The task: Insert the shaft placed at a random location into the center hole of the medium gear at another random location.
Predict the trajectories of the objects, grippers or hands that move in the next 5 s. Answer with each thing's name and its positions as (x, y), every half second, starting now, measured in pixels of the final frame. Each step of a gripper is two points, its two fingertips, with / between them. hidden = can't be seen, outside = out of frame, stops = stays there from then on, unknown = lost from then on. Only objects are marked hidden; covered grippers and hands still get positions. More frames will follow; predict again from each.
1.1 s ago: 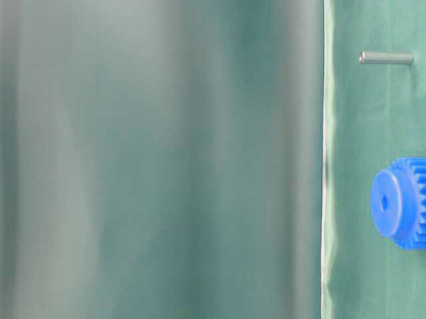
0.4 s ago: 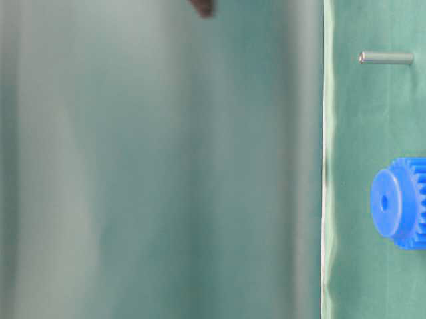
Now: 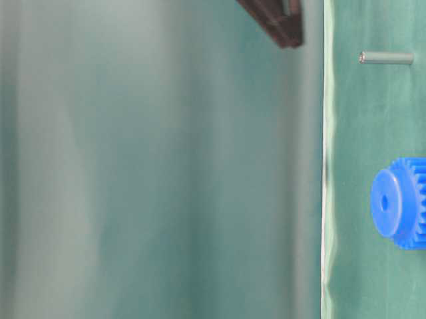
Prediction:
metal shaft: (387, 58) (387, 58) (387, 58) (383, 59) (361, 61) (326, 63) (307, 88) (315, 156) (322, 195) (325, 205) (352, 204)
black robot gripper: (296, 46)/(284, 46) (358, 64)/(339, 59) (372, 73)/(354, 68) (364, 73)/(355, 70) (340, 75)/(335, 73) (305, 78)/(301, 76) (285, 104)/(282, 102) (292, 173)/(289, 170) (297, 212)/(295, 209) (301, 222)/(298, 219) (328, 222)/(324, 219)

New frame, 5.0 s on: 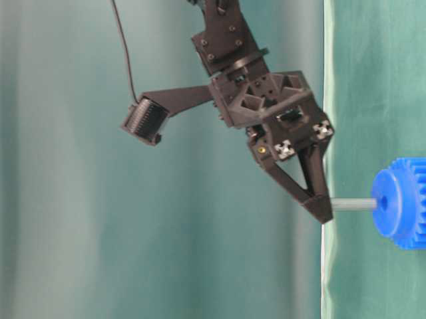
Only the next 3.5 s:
metal shaft: (350, 204) (377, 204) (394, 203) (399, 203) hidden (399, 203) stops
black robot gripper: (326, 222)/(322, 219) (353, 223)/(349, 219) (372, 222)/(367, 219) (378, 223)/(372, 217) (379, 225)/(369, 215) (351, 233)/(335, 212) (310, 230)/(297, 209) (309, 177)/(297, 164)

